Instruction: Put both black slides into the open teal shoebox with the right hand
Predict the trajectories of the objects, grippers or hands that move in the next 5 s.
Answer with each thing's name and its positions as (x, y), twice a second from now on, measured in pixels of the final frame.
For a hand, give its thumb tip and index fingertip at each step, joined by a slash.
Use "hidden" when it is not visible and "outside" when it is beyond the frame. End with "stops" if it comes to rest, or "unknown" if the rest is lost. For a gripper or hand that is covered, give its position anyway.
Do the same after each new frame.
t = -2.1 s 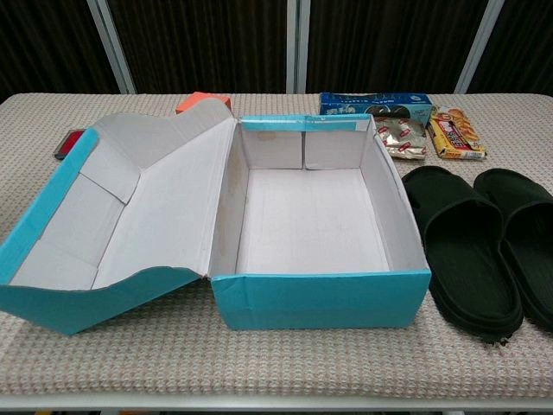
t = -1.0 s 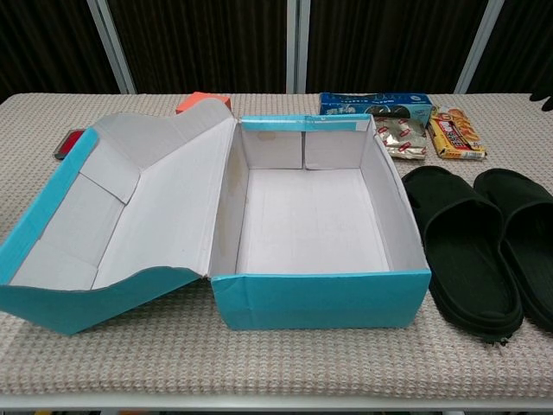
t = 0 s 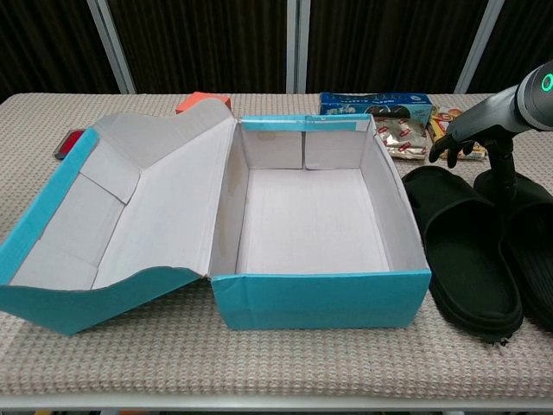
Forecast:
black slide sandal: (463, 249) (463, 249) (463, 249) (464, 241) (470, 199) (455, 121) (392, 64) (271, 112) (266, 148) (253, 166) (250, 177)
five-fingered robot hand: (504, 216)/(431, 160) (492, 218)/(423, 166) (486, 215)/(429, 173) (486, 205)/(434, 168) (493, 157)/(446, 121) (480, 75)/(440, 44) (412, 21)/(383, 2) (313, 97)/(296, 30) (301, 128)/(285, 67) (286, 143)/(268, 90) (282, 163)/(268, 110)

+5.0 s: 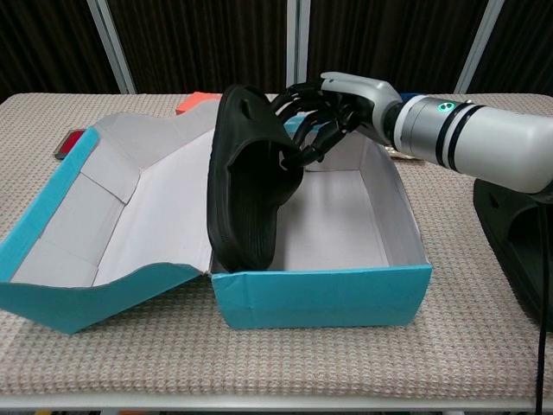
black slide sandal: (250, 177) (258, 184) (268, 180) (276, 180) (277, 184) (274, 197) (270, 208) stops
five-fingered robot hand: (282, 163)/(268, 110) (292, 184)/(278, 125) (298, 182)/(276, 118) (304, 188)/(278, 117) (306, 190)/(279, 118) (305, 195)/(279, 127) (302, 195)/(272, 114) (377, 146)/(332, 59) (494, 148)/(440, 75) (546, 186)/(487, 130) (551, 208)/(492, 154)

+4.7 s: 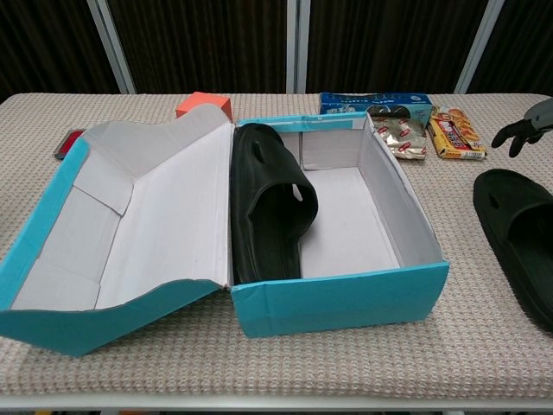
black slide sandal: (534, 247) (534, 247) (534, 247) (535, 249) (537, 248) (542, 227) (547, 157) (519, 102) (442, 107) (377, 134) (366, 156)
five-fingered robot hand: (551, 199)/(493, 146) (551, 214)/(492, 159) (551, 219)/(492, 171) (551, 220)/(497, 178) (551, 217)/(498, 180) (551, 200)/(510, 167) (551, 130)/(529, 91) (530, 61)/(508, 19) (462, 57)/(432, 21) (401, 85)/(368, 53) (389, 113)/(357, 79)

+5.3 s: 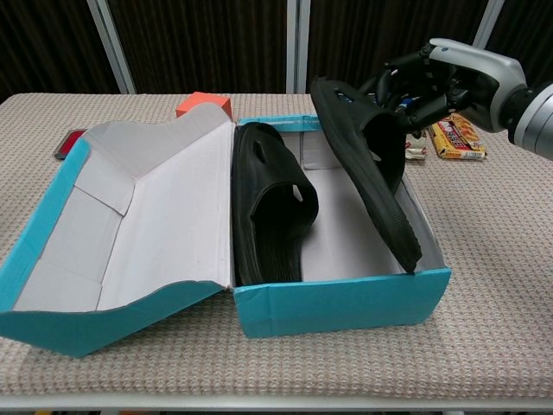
black slide sandal: (370, 166) (370, 190) (359, 207) (357, 211) (357, 211) (358, 214) (358, 217) (357, 214) stops
five-fingered robot hand: (389, 129)/(359, 93) (378, 150)/(369, 134) (365, 156)/(372, 146) (369, 163)/(341, 102) (350, 126)/(316, 52) (334, 186)/(296, 121) (340, 199)/(301, 131) (285, 153)/(251, 82) (268, 181)/(236, 109) (283, 131)/(245, 47) outside

